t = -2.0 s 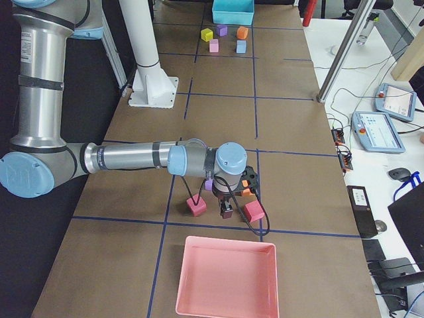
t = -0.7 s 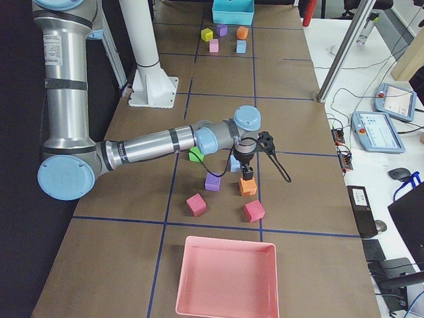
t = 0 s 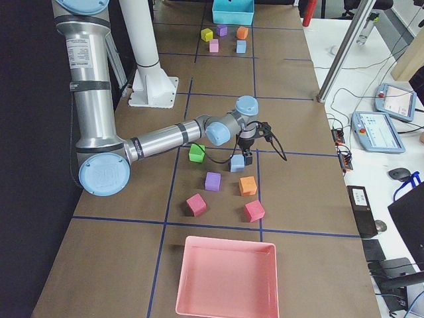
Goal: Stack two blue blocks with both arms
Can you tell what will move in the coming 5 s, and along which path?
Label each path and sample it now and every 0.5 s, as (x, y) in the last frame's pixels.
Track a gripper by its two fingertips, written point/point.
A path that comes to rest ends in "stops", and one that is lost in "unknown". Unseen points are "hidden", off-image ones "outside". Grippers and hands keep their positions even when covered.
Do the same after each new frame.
light blue block: (237, 163) (237, 163) (237, 163) (239, 157) (241, 146) (244, 135) (244, 121) (242, 107) (239, 93) stops
robot's right gripper: (242, 149)/(247, 164) (240, 151)/(243, 166) (239, 154)/(242, 169) (236, 155)/(240, 170) (235, 158)/(238, 171) (243, 140)/(244, 149) (245, 105)/(244, 111) (240, 88)/(239, 94) (240, 86)/(238, 95) (245, 79)/(244, 89) (253, 81)/(253, 93)

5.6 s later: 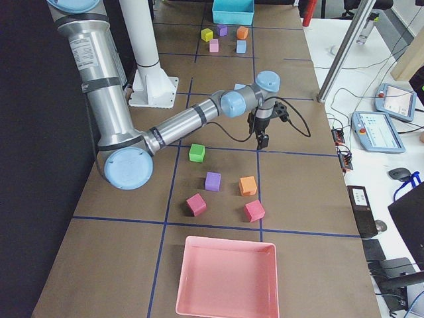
light blue block: (241, 46) (241, 46) (241, 46) (241, 46) (241, 46) (241, 46) (241, 47) (242, 47) (244, 52) (247, 60) (243, 74)
robot's left gripper: outside outside (245, 1)/(241, 5) (243, 18)/(241, 23) (243, 34)/(242, 40) (241, 39)/(241, 45) (240, 43)/(240, 50) (242, 46)/(241, 50) (247, 47)/(247, 51) (248, 62)/(248, 67) (243, 78)/(242, 83)
robot's right gripper: (252, 130)/(260, 145) (230, 181)/(241, 200) (210, 201)/(217, 223) stops

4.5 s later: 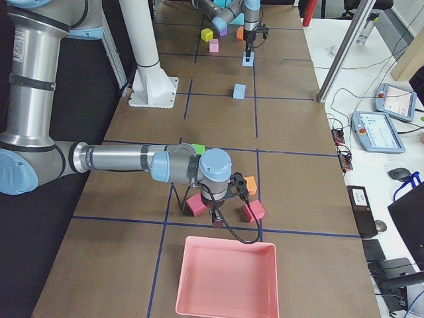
light blue block: (248, 59) (243, 73) (240, 82) stops
robot's left gripper: (248, 61)/(248, 65) (243, 78)/(243, 83) (241, 80)/(240, 85) (240, 78)/(238, 87) (244, 61)/(242, 70) (249, 27)/(244, 35) (245, 6)/(239, 11) outside outside stops

